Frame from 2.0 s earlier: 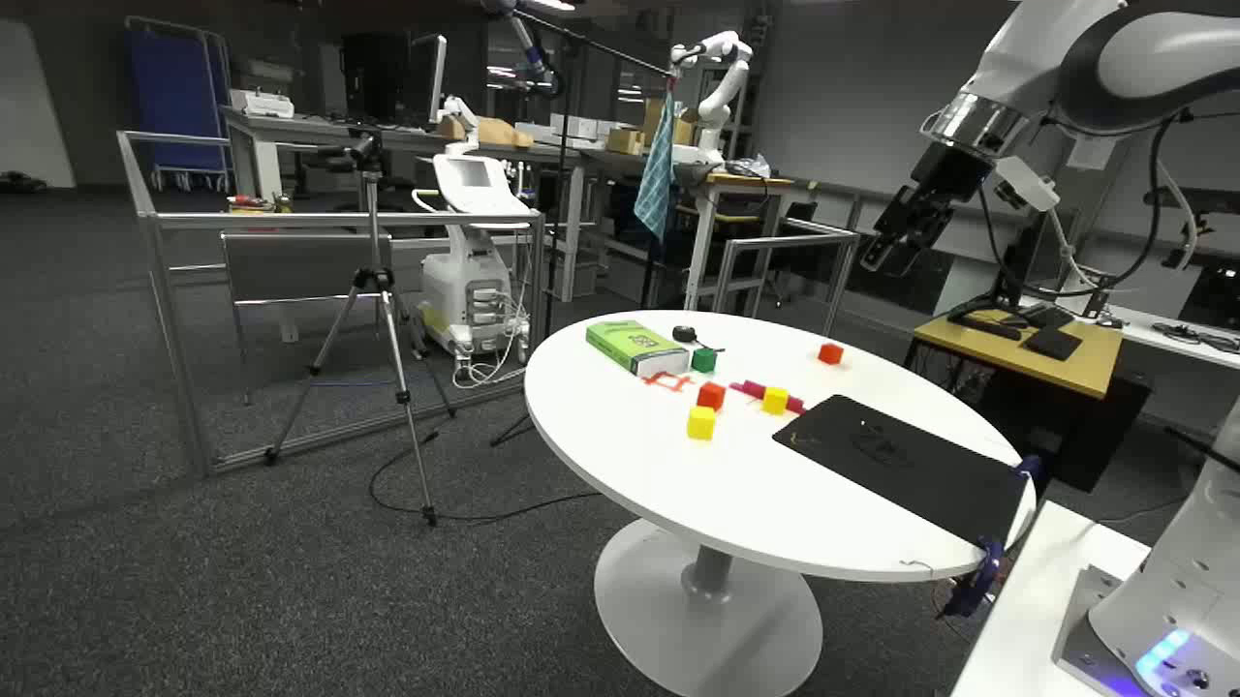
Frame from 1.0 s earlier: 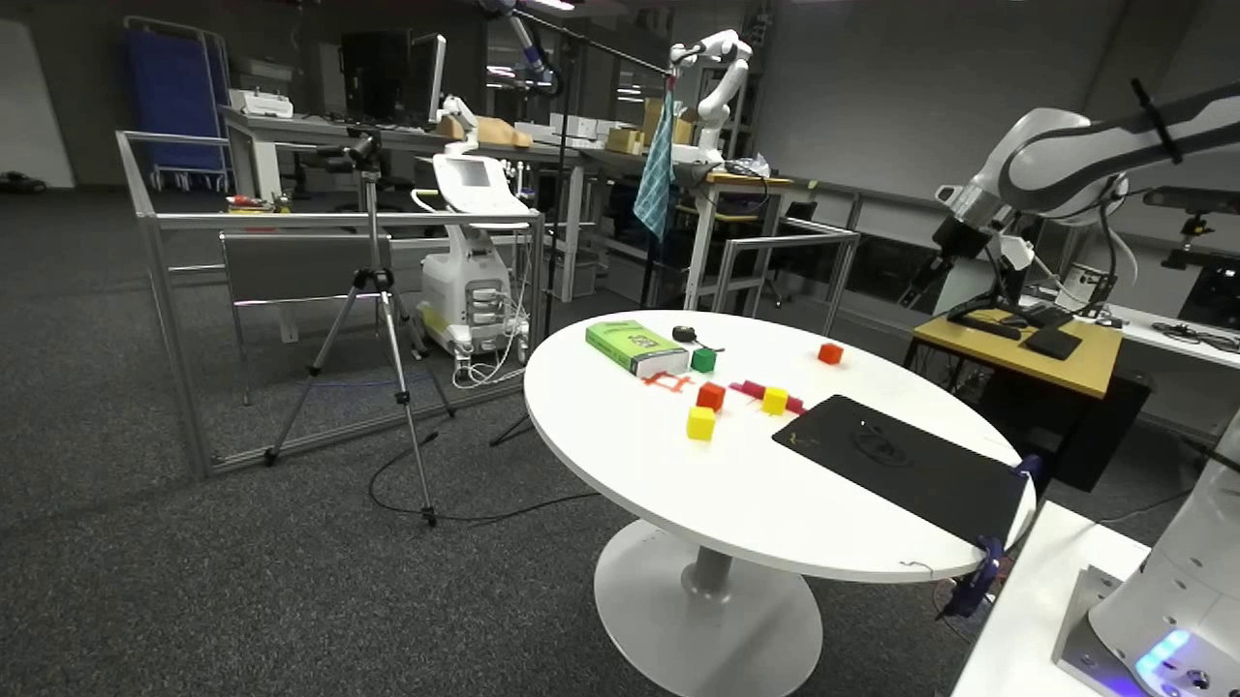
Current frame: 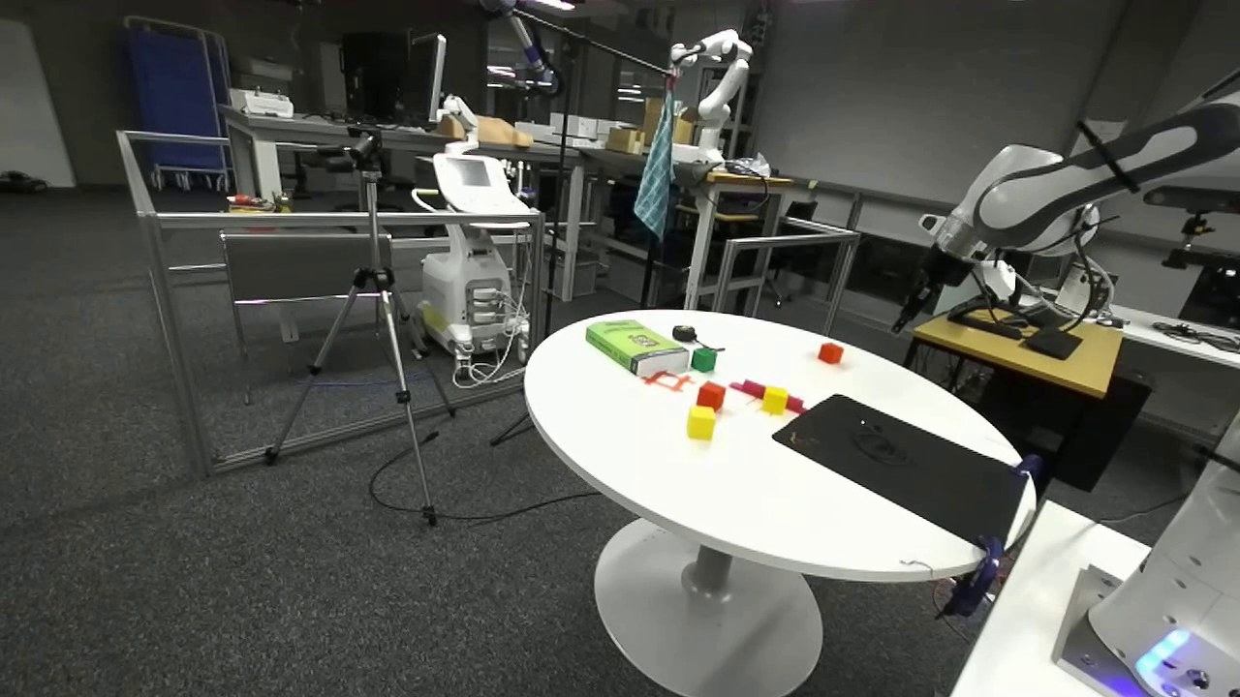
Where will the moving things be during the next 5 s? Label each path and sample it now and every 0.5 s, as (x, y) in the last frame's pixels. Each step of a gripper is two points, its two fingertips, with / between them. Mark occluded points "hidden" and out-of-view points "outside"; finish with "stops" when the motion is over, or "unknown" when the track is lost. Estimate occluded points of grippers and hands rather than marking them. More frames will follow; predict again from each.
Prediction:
black USB cable: (880, 443) (880, 443) (880, 443) (880, 443) (880, 443) (880, 443) (880, 443) (880, 443) (881, 440) (877, 412) (854, 384)
gripper: (902, 320)/(893, 333) (889, 363)/(891, 381) (885, 374)/(894, 395) (877, 372)/(889, 398) (883, 389)/(903, 420) (892, 405)/(909, 435) (883, 419)/(900, 447) (876, 431)/(888, 451) (878, 441)/(880, 444) (887, 417)/(888, 418) (868, 382)/(868, 384)

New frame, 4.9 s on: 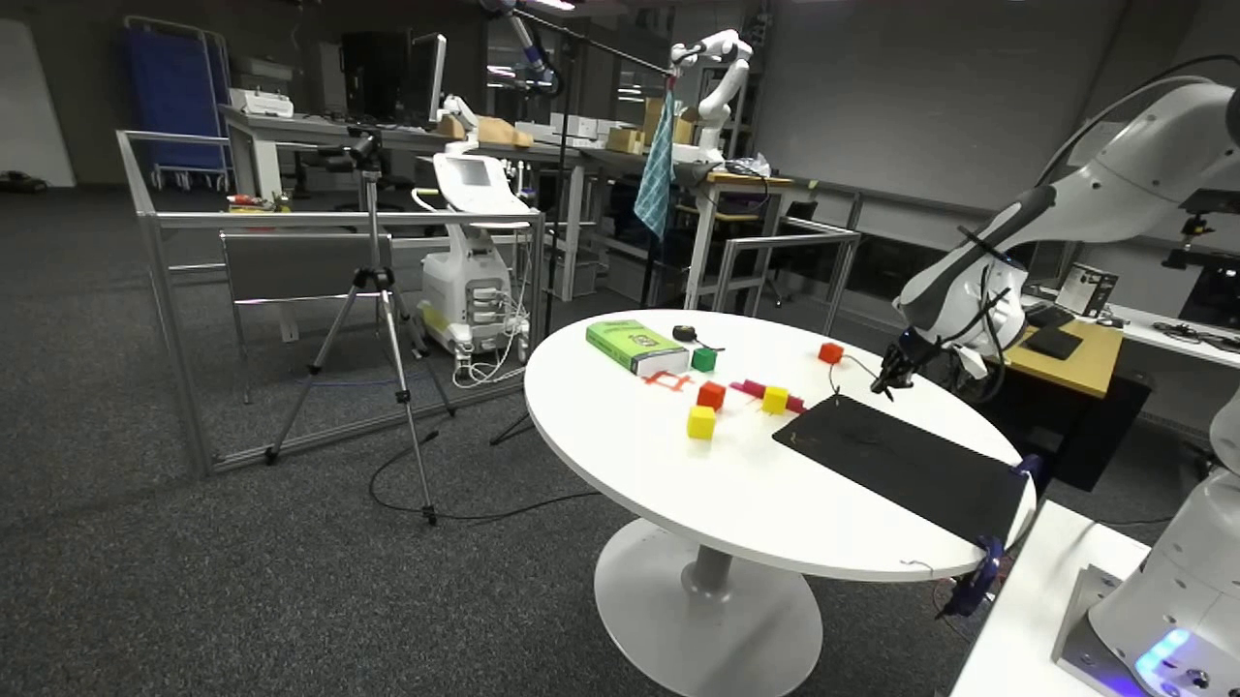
black USB cable: (858, 383) (840, 387) (850, 396) (856, 402) (849, 409) (821, 424) (807, 440) (783, 449) stops
gripper: (875, 390)/(875, 391) (866, 367)/(865, 368) (878, 374)/(876, 374) (877, 382)/(876, 382) (858, 402)/(857, 402) (846, 426)/(844, 426) (852, 436)/(834, 440) (871, 410)/(845, 419) (888, 395)/(866, 406) stops

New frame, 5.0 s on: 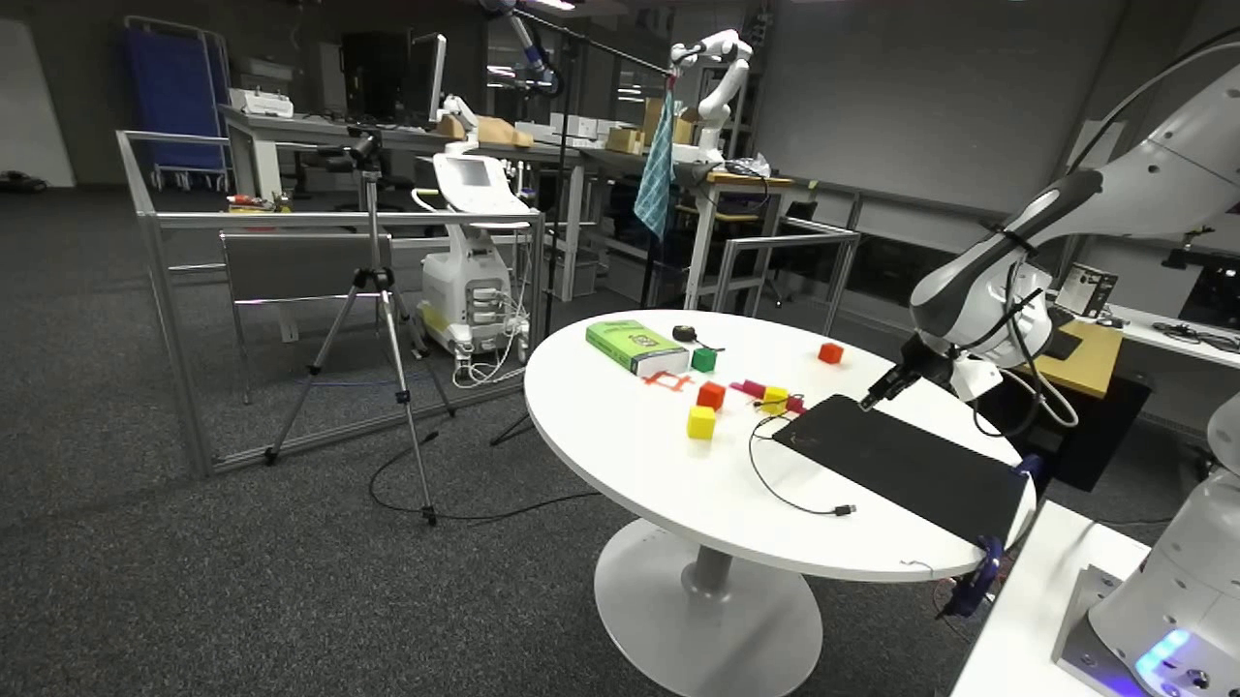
gripper: (885, 396)/(864, 407) (885, 396)/(864, 407) (885, 396)/(864, 407) (885, 396)/(864, 407) (882, 397)/(862, 409) (835, 370)/(830, 395) (800, 335)/(803, 362) (792, 341)/(797, 367) (801, 357)/(819, 385) (796, 372)/(825, 398) (784, 382)/(816, 407)

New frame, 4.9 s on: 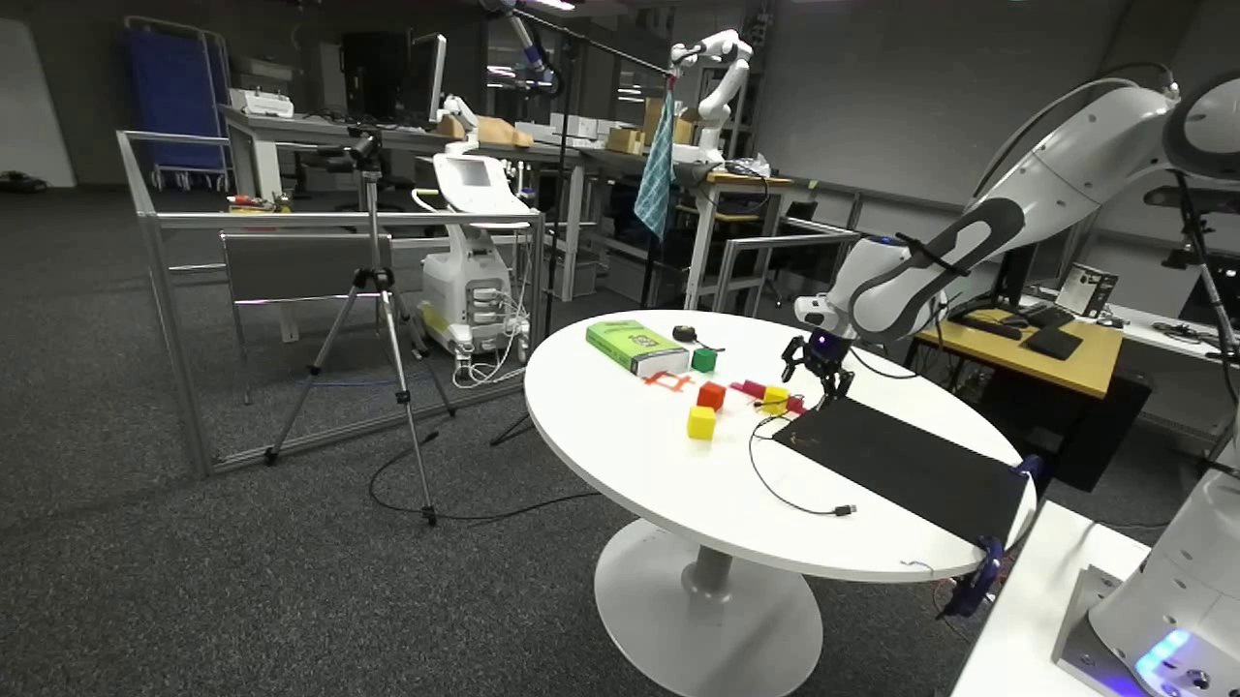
black USB cable: (785, 455) (784, 455) (780, 448) (777, 437) (774, 401) (801, 377) (832, 378) (831, 383) (830, 384) (841, 389) (845, 387)
gripper: (786, 382)/(817, 407) (772, 378)/(801, 402) (771, 390)/(782, 400) (775, 382)/(776, 383) (787, 349)/(787, 350) (832, 320)/(832, 321) (887, 341)/(887, 342) (871, 352)/(872, 353) (867, 356)/(867, 357) (889, 360)/(889, 361) (889, 356)/(889, 357)

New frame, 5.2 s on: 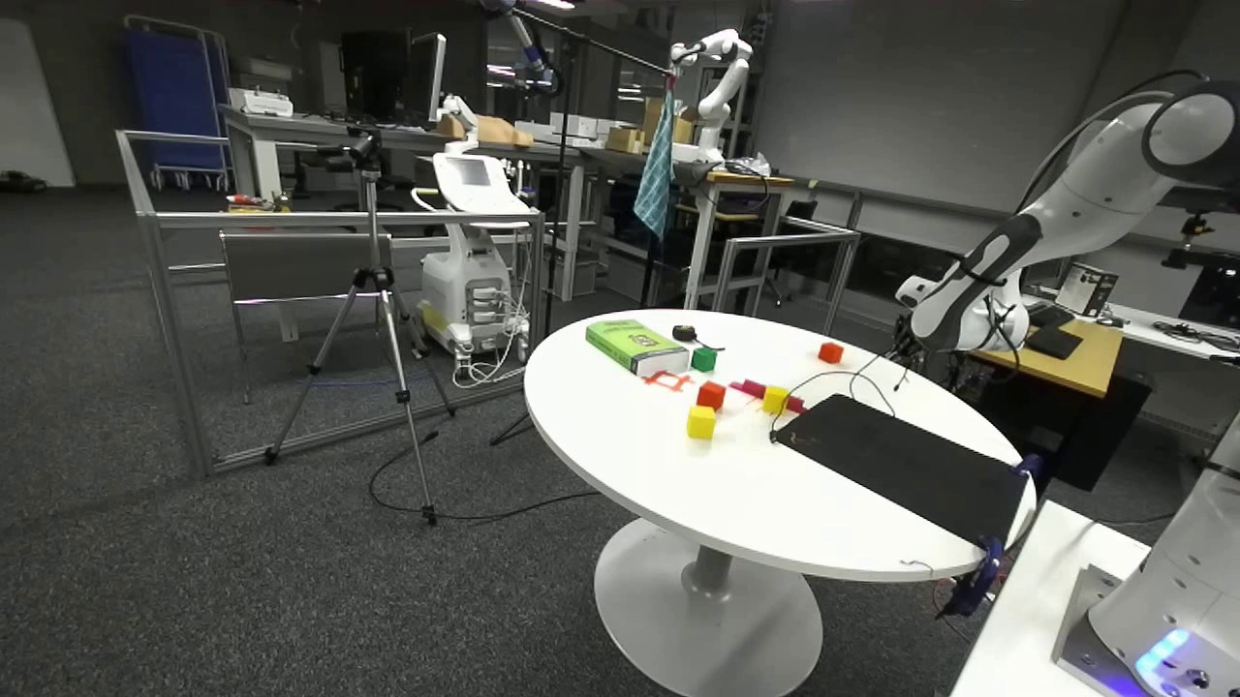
gripper: (890, 357)/(890, 358) (894, 361)/(895, 363) (885, 354)/(892, 375) (872, 356)/(878, 387) (877, 367)/(872, 392) (894, 371)/(877, 390) (896, 383)/(877, 397) (883, 387)/(864, 401) (873, 390)/(858, 401) (862, 398)/(860, 400) (870, 388)/(869, 388)

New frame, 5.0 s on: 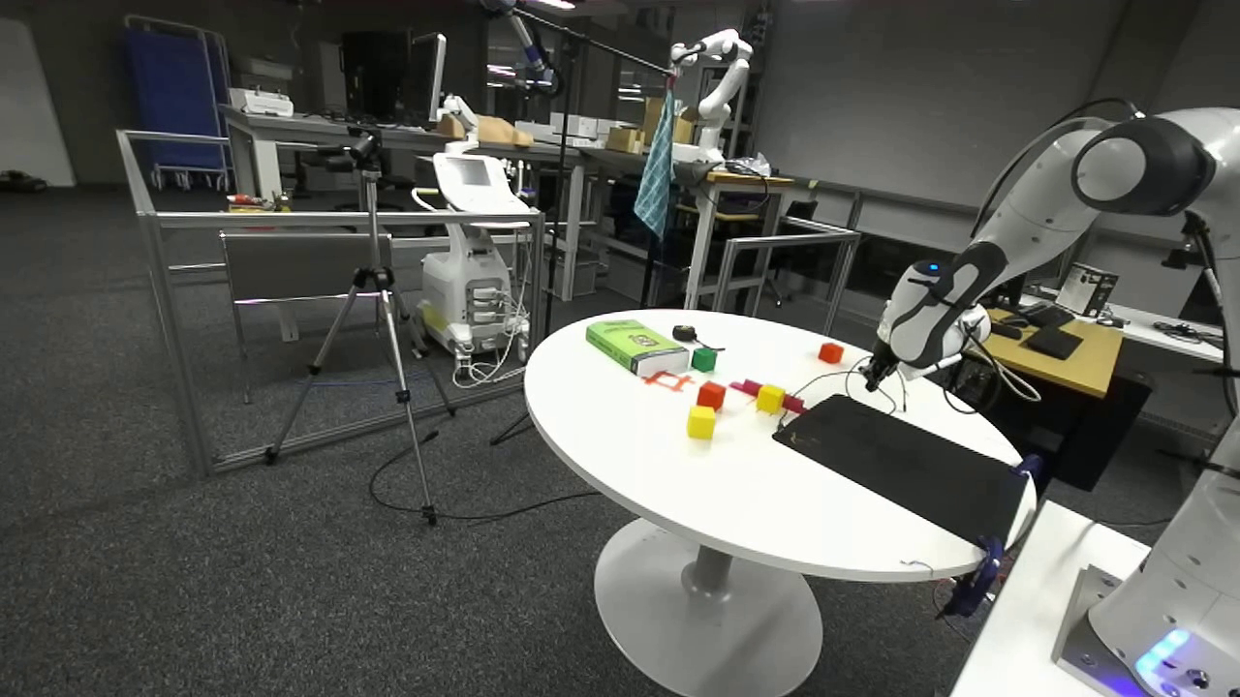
black USB cable: (851, 387) (861, 369) (857, 348) (849, 343) (839, 322) (839, 304) (839, 285) (836, 262) (825, 275) (821, 290) (843, 287)
gripper: (870, 388)/(869, 388) (902, 352)/(901, 353) (899, 331)/(898, 332) (877, 311)/(877, 312) (865, 276)/(864, 277) (870, 262)/(869, 263) (881, 222)/(880, 222) (868, 183)/(866, 184) (842, 198)/(841, 199) (837, 205)/(836, 207) (860, 216)/(858, 217)

